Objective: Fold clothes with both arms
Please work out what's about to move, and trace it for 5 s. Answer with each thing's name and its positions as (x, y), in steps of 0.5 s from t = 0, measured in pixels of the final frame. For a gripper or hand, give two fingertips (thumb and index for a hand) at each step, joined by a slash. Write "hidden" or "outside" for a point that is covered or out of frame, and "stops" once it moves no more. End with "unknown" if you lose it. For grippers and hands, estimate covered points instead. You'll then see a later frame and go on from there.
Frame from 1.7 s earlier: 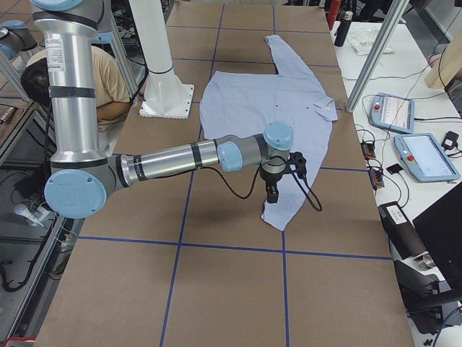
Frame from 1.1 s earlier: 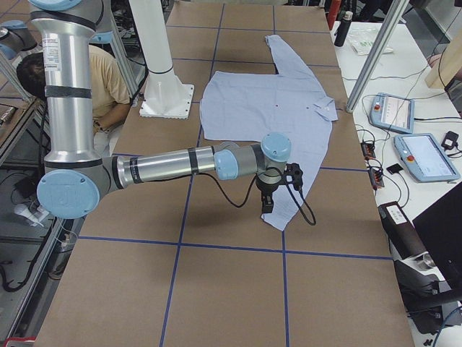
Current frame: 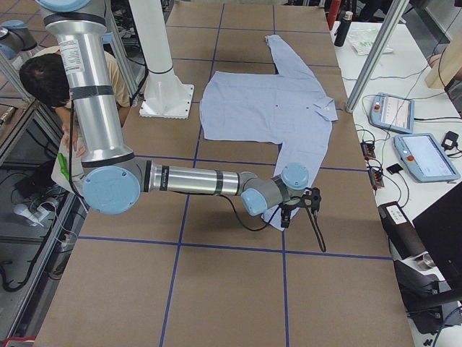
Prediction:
light blue shirt: (273, 119) (273, 119) (273, 119) (273, 119) (273, 119) (272, 118) (272, 116) (271, 112) (270, 108) stops
green-handled reacher stick: (74, 185) (72, 184) (71, 184) (72, 184) (73, 185) (76, 185) (79, 184) (91, 185) (93, 187) (94, 190) (86, 202)
hand on the left: (75, 147)/(70, 152) outside outside outside (71, 150)/(66, 155) (73, 154)/(69, 158) (76, 157)/(71, 162) (91, 163)/(87, 168) (94, 167)/(90, 173) (96, 171)/(91, 177) (93, 172)/(89, 178)
hand on the right: (80, 150)/(77, 155) outside outside outside outside outside (88, 150)/(86, 155) (91, 155)/(91, 161) stops
robot's right gripper: (286, 200)/(281, 220) (279, 202)/(271, 220) (273, 206)/(265, 223) (271, 209)/(263, 223) (267, 211)/(260, 223) (264, 216)/(264, 216) (275, 194)/(275, 194) (292, 138)/(292, 139) (289, 98)/(289, 98) (287, 82)/(286, 83) (280, 81)/(278, 88)

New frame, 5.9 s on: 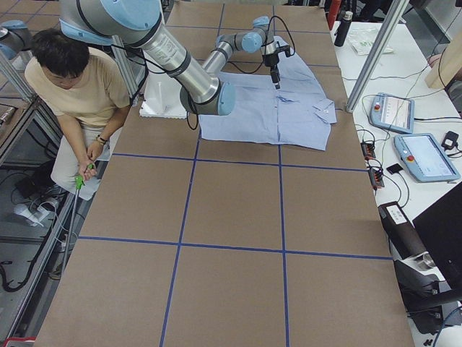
green-handled reacher stick: (71, 223) (87, 198) (92, 190) (91, 191) (90, 190) (91, 190) (91, 189) (92, 188) (94, 186) (95, 185) hidden
hand on the left: (89, 173)/(84, 180) (94, 172)/(92, 178) (95, 172)/(94, 178) (94, 172)/(93, 178) (94, 172)/(94, 178) (94, 172)/(94, 177) (95, 171)/(95, 177) (96, 171)/(95, 177) (97, 171)/(96, 177) (97, 171)/(96, 176) outside
robot's left gripper: outside outside outside/(285, 3) (286, 14)/(283, 20) (279, 29)/(278, 35) (276, 35)/(275, 39) (276, 36)/(275, 40) (276, 37)/(275, 40) (276, 38)/(276, 39) (280, 39)/(280, 39) (285, 45)/(285, 45)
robot's right gripper: (278, 82)/(278, 89) (283, 88)/(284, 96) (289, 107)/(291, 119) (291, 129)/(292, 144) (285, 136)/(284, 154) (283, 140)/(282, 158) (282, 141)/(281, 159) (282, 142)/(281, 160) (283, 143)/(282, 161) (284, 144)/(283, 162) (282, 148)/(281, 167)

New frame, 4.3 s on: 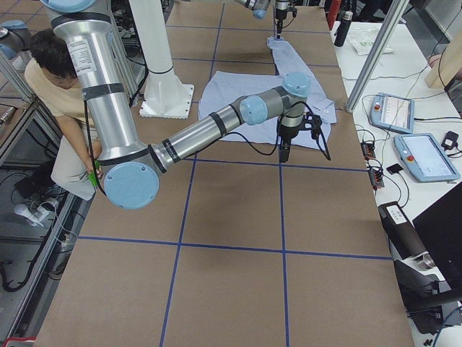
robot's left gripper: (277, 39)/(277, 39) (285, 38)/(285, 38) (282, 60)/(282, 60) (279, 89)/(279, 89) (283, 98)/(283, 98) (282, 99)/(286, 100) (275, 91)/(285, 91) (267, 76)/(273, 75) (270, 68)/(274, 67) stops
robot's right gripper: (283, 143)/(282, 161) (283, 146)/(282, 165) (280, 152)/(279, 171) (278, 156)/(277, 175) (277, 157)/(276, 176) (276, 151)/(273, 170) (271, 136)/(265, 153) (246, 117)/(236, 131) (219, 122)/(208, 133) (212, 129)/(200, 139) (209, 132)/(199, 141)

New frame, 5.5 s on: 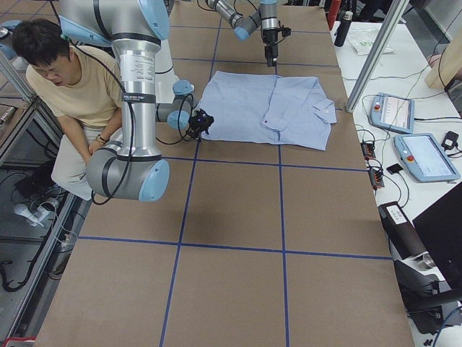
light blue shirt: (266, 111) (266, 111) (266, 110) (266, 110) (266, 110) (266, 110) (266, 110) (266, 109) (261, 106) (257, 102) (262, 102)
robot's left gripper: (270, 68)/(274, 67) (269, 68)/(274, 68) (251, 65)/(255, 66) (227, 67)/(230, 70) (219, 71)/(221, 74) (218, 70)/(221, 74) (217, 71)/(220, 75) (218, 74)/(219, 74) (216, 67)/(216, 67) (207, 50)/(207, 51) (225, 48)/(225, 48)
robot's right gripper: (208, 134)/(200, 141) (204, 135)/(204, 136) (204, 129)/(204, 130) (205, 128)/(205, 128) (206, 128)/(205, 128) (206, 128)/(205, 128) (205, 128)/(205, 128) (205, 128)/(205, 128) (204, 124)/(204, 124) (200, 116)/(200, 116) (222, 112)/(222, 112)

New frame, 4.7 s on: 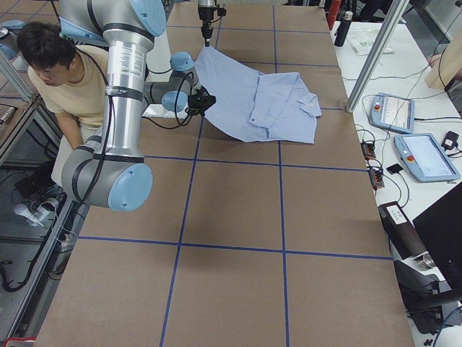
light blue shirt: (256, 101) (266, 102) (277, 103) (282, 105) (285, 106) stops
hand on the right: outside outside (91, 158)/(95, 165) (91, 158)/(95, 165) (91, 158)/(95, 165) (91, 158)/(95, 165) (91, 158)/(95, 165) (90, 156)/(94, 164) (87, 152)/(91, 160) (82, 144)/(82, 151) (77, 135)/(74, 140)
robot's left gripper: (208, 48)/(208, 48) (237, 50)/(237, 50) (267, 50)/(267, 50) (283, 56)/(283, 56) (294, 63)/(294, 63) (303, 67)/(303, 67) (305, 66)/(309, 67) (306, 63)/(310, 64) (303, 59)/(307, 59) stops
robot's right gripper: (204, 115)/(203, 116) (235, 108)/(235, 109) (268, 109)/(268, 110) (289, 114)/(289, 114) (300, 124)/(300, 124) (306, 136)/(305, 136) (312, 139)/(308, 144) (301, 128)/(294, 135) (272, 125)/(263, 134) (259, 129)/(250, 139) (256, 130)/(249, 138)

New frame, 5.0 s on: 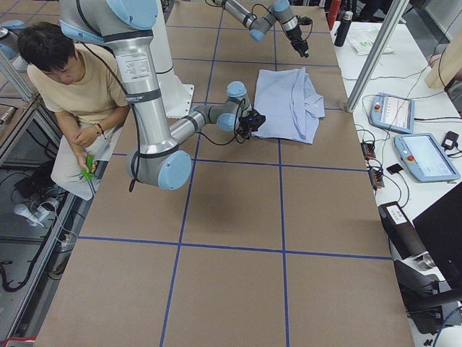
light blue shirt: (287, 106) (281, 109) (274, 112) (258, 117) (236, 122) stops
green-handled reacher stick: (90, 181) (90, 181) (90, 180) hidden hidden hidden (82, 194) (87, 188) (90, 185) (91, 184) (94, 183)
hand on the right: (77, 137)/(74, 142) (73, 116)/(69, 121) (68, 96)/(64, 100) (66, 87)/(61, 91) (65, 91)/(59, 95) (67, 110)/(62, 113) (86, 147)/(86, 153) (91, 159)/(93, 167) stops
robot's left gripper: (303, 57)/(307, 58) (302, 57)/(306, 58) (302, 56)/(306, 57) (300, 53)/(304, 52) (292, 52)/(296, 51) (271, 59)/(275, 58) (246, 73)/(251, 73) (242, 80)/(246, 81) (243, 84)/(247, 85) (243, 81)/(246, 82) (241, 81)/(245, 82)
robot's right gripper: (256, 130)/(248, 138) (252, 131)/(252, 131) (244, 131)/(244, 131) (208, 129)/(207, 129) (183, 121)/(182, 122) (210, 108)/(200, 117) (254, 117)/(242, 129) (259, 121)/(247, 134) (260, 123)/(248, 136) stops

